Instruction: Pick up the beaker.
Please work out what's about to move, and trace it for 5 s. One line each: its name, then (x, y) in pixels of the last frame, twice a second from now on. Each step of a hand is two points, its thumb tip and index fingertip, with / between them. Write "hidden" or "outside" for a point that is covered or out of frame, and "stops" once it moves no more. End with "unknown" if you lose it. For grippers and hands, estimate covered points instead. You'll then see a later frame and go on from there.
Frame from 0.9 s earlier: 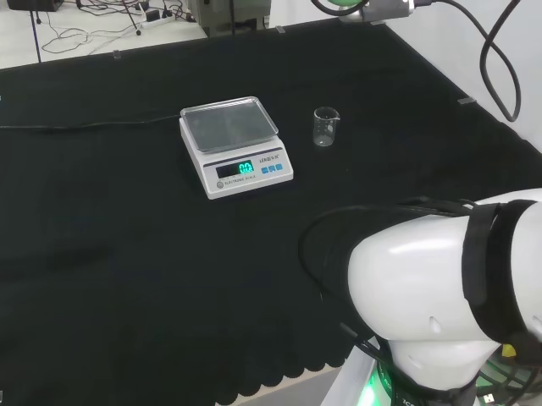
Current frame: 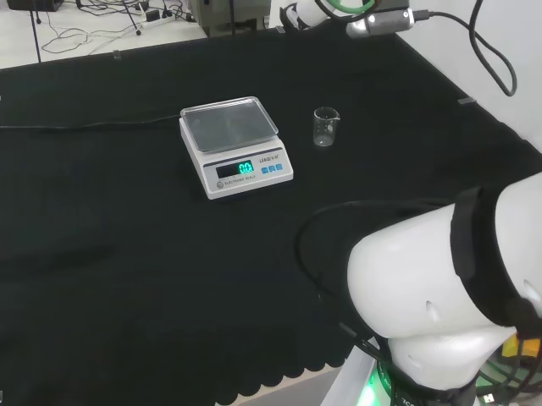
white and black robot hand: (285, 27)/(296, 7) (299, 43)/(306, 16) (309, 58)/(315, 26) (310, 67)/(316, 35) (310, 76)/(318, 45) (310, 86)/(318, 55) (307, 98)/(316, 67) (307, 113)/(317, 81) (306, 118)/(316, 88) (305, 124)/(314, 96) (315, 133)/(315, 107)

